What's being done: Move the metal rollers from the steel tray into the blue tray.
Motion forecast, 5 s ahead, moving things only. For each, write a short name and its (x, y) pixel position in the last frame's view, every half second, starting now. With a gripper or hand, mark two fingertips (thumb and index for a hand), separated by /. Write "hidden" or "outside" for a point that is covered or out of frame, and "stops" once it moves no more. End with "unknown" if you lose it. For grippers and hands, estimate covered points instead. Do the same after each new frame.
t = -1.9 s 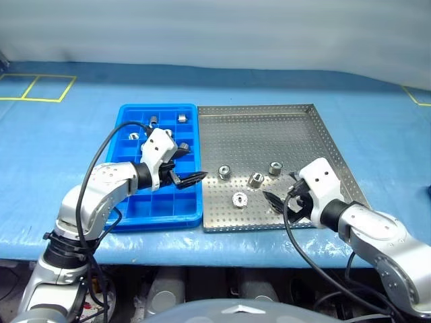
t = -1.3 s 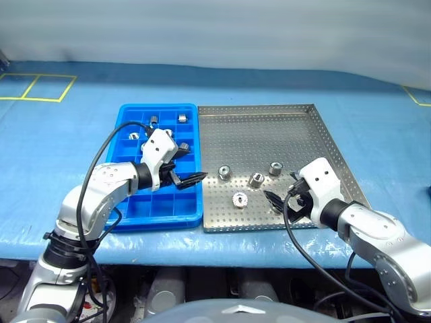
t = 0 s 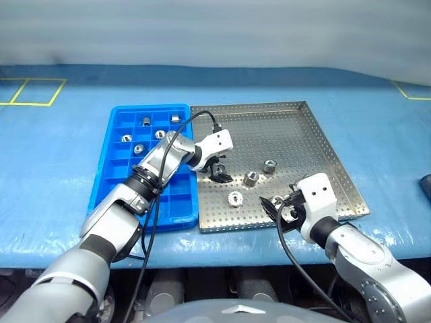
metal roller: (220, 170) (201, 158) (179, 142) (156, 134) hidden hidden (127, 166) (121, 169) stops
metal roller: (251, 178) hidden hidden hidden hidden hidden (257, 180) (252, 179) (250, 178) (239, 164) (191, 140)
metal roller: (269, 166) hidden hidden (280, 170) (286, 173) (288, 174) (278, 169) (272, 167) (269, 166) (269, 166) hidden
metal roller: (307, 180) (309, 182) (311, 184) (318, 188) (325, 192) (327, 194) hidden (308, 181) (308, 181) (308, 181) (313, 185)
left gripper: (226, 157)/(233, 180) (204, 150)/(212, 164) (179, 134)/(189, 143) (148, 132)/(161, 137) (130, 153)/(145, 157) (125, 141)/(162, 151) (213, 137)/(234, 157) (237, 156)/(257, 171) (247, 168)/(262, 179) (236, 158)/(250, 167) (187, 136)/(202, 142)
right gripper: (260, 197)/(289, 185) (247, 192)/(274, 179) (229, 186)/(255, 169) (214, 184)/(238, 164) (208, 190)/(228, 167) (213, 188)/(236, 168) (261, 197)/(289, 183) (262, 201)/(292, 188) (262, 201)/(292, 189) (252, 195)/(281, 181) (221, 187)/(244, 166)

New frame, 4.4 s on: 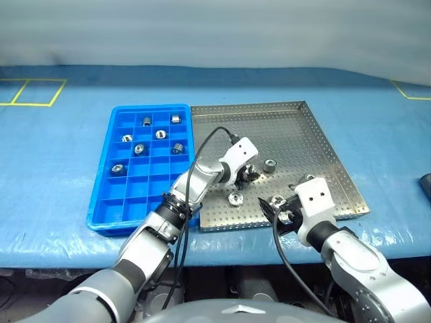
metal roller: (119, 170) (120, 169) hidden hidden hidden (119, 169) (116, 171) (118, 170) (119, 169) (147, 158) (163, 153)
metal roller: (249, 171) (197, 135) (167, 161) (158, 176) (157, 181) hidden (139, 186) hidden hidden (166, 176) (180, 173)
metal roller: (236, 199) (236, 199) hidden hidden (249, 201) (239, 200) (234, 199) (228, 178) (208, 158) (149, 178) (143, 185)
metal roller: (269, 166) hidden (294, 176) (296, 177) (290, 175) (274, 168) (268, 166) (269, 166) (275, 169) (297, 178) (315, 188)
metal roller: (308, 181) (310, 183) (326, 194) (335, 199) (329, 195) (313, 185) (306, 181) (307, 181) (313, 185) (336, 200) (354, 215)
left gripper: (246, 165)/(260, 174) (193, 131)/(209, 137) (162, 156)/(176, 161) (150, 166)/(169, 174) (183, 152)/(205, 168) (232, 164)/(243, 190) (240, 187)/(241, 212) (231, 169)/(236, 189) (207, 149)/(220, 162) (144, 169)/(162, 178) (139, 177)/(155, 186)
right gripper: (259, 198)/(288, 185) (225, 185)/(250, 166) (203, 194)/(222, 169) (195, 197)/(214, 171) (225, 199)/(248, 179) (256, 210)/(284, 196) (260, 212)/(289, 201) (246, 202)/(273, 187) (225, 192)/(247, 170) (182, 198)/(197, 168) (179, 208)/(193, 177)

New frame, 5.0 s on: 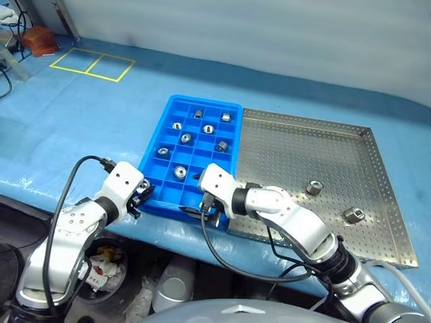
metal roller: (163, 153) (168, 151) hidden hidden (110, 175) (114, 172) (117, 171) (126, 166) (147, 158) (176, 150) (186, 148)
metal roller: (180, 173) (184, 172) hidden hidden (133, 190) (137, 187) (140, 186) (147, 183) (166, 176) (192, 171) (200, 170)
metal roller: (143, 185) (157, 186) hidden hidden (106, 216) (110, 213) (113, 211) (121, 206) (127, 201) (164, 184) (172, 181)
metal roller: (315, 188) (319, 190) (288, 173) (275, 168) (262, 164) (265, 165) (267, 166) (245, 150) (210, 137) (198, 148) (213, 150)
metal roller: (354, 215) (359, 219) (327, 194) hidden hidden hidden (308, 181) (317, 187) (338, 203) (369, 229) (379, 239)
metal roller: hidden hidden hidden hidden (269, 200) (273, 202) (276, 203) hidden hidden (326, 238) (336, 247)
left gripper: (139, 177)/(155, 186) (159, 155)/(186, 172) (214, 139)/(234, 160) (223, 149)/(242, 171) (231, 159)/(251, 182) (226, 162)/(248, 184) (226, 166)/(248, 187) (209, 158)/(233, 176) (178, 153)/(205, 166) (159, 159)/(190, 168) (169, 156)/(200, 166)
right gripper: (179, 208)/(193, 177) (189, 205)/(204, 174) (244, 196)/(270, 178) (259, 184)/(285, 174) (273, 172)/(299, 171) (265, 167)/(288, 167) (262, 166)/(280, 164) (238, 150)/(253, 146) (204, 140)/(217, 133) (192, 150)/(204, 143) (206, 152)/(219, 146)

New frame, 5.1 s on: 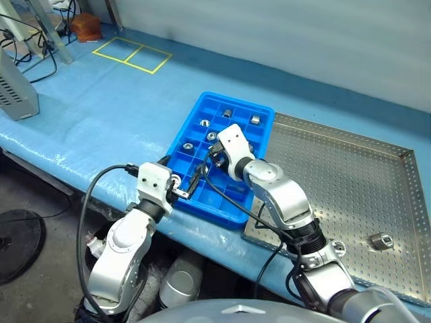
metal roller: (188, 147) (188, 147) (180, 149) (153, 158) (127, 166) (122, 168) (123, 168) (124, 167) (125, 167) (129, 165) (138, 162)
metal roller: (202, 170) (202, 170) hidden hidden (144, 184) (145, 184) (145, 184) (146, 184) (147, 183) (151, 182) (159, 179)
metal roller: (174, 181) (174, 181) (166, 184) (144, 195) (122, 206) (118, 208) (118, 208) (119, 207) (120, 207) (120, 207) hidden
metal roller: (215, 151) (223, 159) (215, 161) (191, 164) (166, 168) (162, 169) (162, 168) (164, 168) (165, 168) (168, 167) (176, 165)
metal roller: (381, 242) (381, 242) (372, 232) (343, 199) (314, 167) (284, 155) (266, 167) (261, 172) (262, 172) (252, 170) (224, 160)
metal roller: (337, 248) (337, 248) hidden hidden (279, 206) (280, 206) (281, 206) hidden hidden hidden hidden
left gripper: (170, 155)/(202, 166) (174, 156)/(205, 169) (202, 158)/(229, 178) (214, 162)/(240, 183) (226, 165)/(250, 189) (226, 165)/(250, 188) (222, 163)/(246, 185) (219, 163)/(244, 185) (217, 164)/(242, 185) (207, 165)/(232, 185) (184, 168)/(210, 185)
right gripper: (209, 153)/(222, 146) (213, 157)/(229, 149) (242, 152)/(267, 144) (267, 161)/(293, 156) (291, 169)/(319, 168) (291, 166)/(319, 167) (280, 159)/(307, 160) (263, 156)/(287, 158) (253, 164)/(274, 165) (245, 168)/(260, 166) (218, 161)/(232, 156)
hand on the right: outside outside outside outside (307, 167)/(299, 160) (311, 162)/(307, 155) (342, 171)/(339, 165) (395, 263)/(387, 259) outside outside outside

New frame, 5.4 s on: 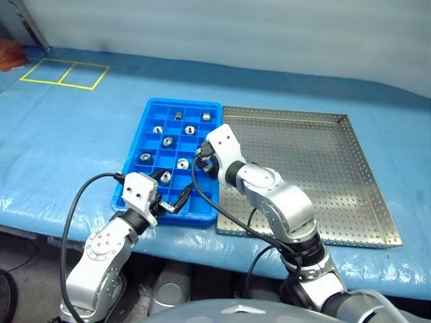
metal roller: (145, 159) (143, 159) (141, 160) (118, 170) (117, 171) (119, 170) (136, 162) (158, 154) (167, 152) (168, 151) (145, 158)
metal roller: (165, 177) hidden hidden (141, 186) (140, 187) (141, 185) (155, 179) (176, 174) (184, 172) (184, 172) (164, 176)
metal roller: hidden hidden (133, 199) (114, 211) (113, 212) (114, 210) (129, 201) (148, 191) (156, 188) (156, 188) hidden
metal roller: (182, 164) (181, 164) (178, 165) (158, 170) (157, 170) (159, 170) (174, 165) (194, 163) (203, 162) (203, 161) (182, 164)
metal roller: (203, 152) (200, 171) (199, 185) (176, 185) (180, 185) hidden (200, 182) hidden hidden (222, 181) (203, 180)
metal roller: hidden hidden hidden (279, 205) (278, 203) (269, 188) (226, 162) (199, 178) (196, 188) (193, 194) (176, 196)
left gripper: (166, 170)/(193, 184) (181, 170)/(206, 188) (199, 170)/(223, 190) (225, 176)/(245, 202) (228, 180)/(249, 207) (220, 175)/(242, 199) (181, 171)/(208, 192) (157, 187)/(183, 205) (161, 183)/(186, 203) (172, 175)/(195, 199) (177, 178)/(199, 201)
right gripper: (197, 155)/(209, 147) (212, 161)/(232, 155) (233, 159)/(261, 153) (263, 190)/(288, 191) (269, 203)/(287, 199) (261, 190)/(277, 184) (220, 168)/(233, 158) (193, 185)/(207, 173) (203, 189)/(221, 173) (220, 188)/(241, 168) (221, 190)/(243, 171)
hand on the right: outside outside outside (422, 313)/(415, 308) (417, 312)/(409, 306) (417, 314)/(409, 308) outside outside outside outside (185, 161)/(183, 154)

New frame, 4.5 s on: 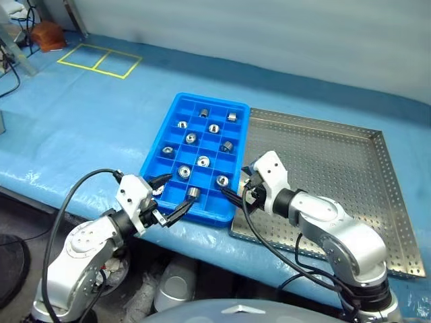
metal roller: (168, 151) (145, 158) (139, 160) (139, 160) (136, 161) (133, 163) (132, 163) (136, 162) (150, 157) (161, 153) (149, 157)
metal roller: (184, 172) (164, 176) (159, 178) (159, 178) (157, 178) (154, 179) (153, 179) hidden hidden (178, 173) hidden
metal roller: (156, 188) hidden hidden hidden hidden (126, 202) (125, 203) (128, 201) (141, 195) (148, 191) hidden
metal roller: (203, 161) (182, 164) (188, 155) hidden hidden (259, 176) (252, 166) (233, 142) (211, 149) (198, 157) (187, 163)
metal roller: (222, 181) (203, 180) (197, 180) (197, 180) (195, 181) (193, 182) (192, 182) (195, 182) (206, 181) (215, 181) (205, 182)
metal roller: (193, 194) (176, 196) (171, 198) (171, 198) hidden hidden hidden hidden hidden (188, 194) (179, 196)
left gripper: (172, 175)/(195, 199) (177, 178)/(199, 201) (178, 179)/(201, 202) (179, 180)/(201, 203) (187, 180)/(209, 204) (196, 180)/(217, 204) (196, 179)/(218, 203) (185, 173)/(209, 194) (171, 174)/(197, 192) (166, 173)/(193, 191) (178, 165)/(202, 186)
right gripper: (220, 188)/(241, 168) (221, 190)/(243, 171) (221, 190)/(243, 172) (220, 192)/(242, 174) (228, 181)/(252, 171) (236, 170)/(261, 169) (238, 166)/(258, 163) (226, 147)/(241, 138) (204, 153)/(218, 144) (192, 159)/(206, 149) (210, 168)/(231, 155)
hand on the right: outside (185, 161)/(183, 154) (187, 155)/(188, 147) (275, 172)/(268, 162) outside outside outside outside outside outside outside

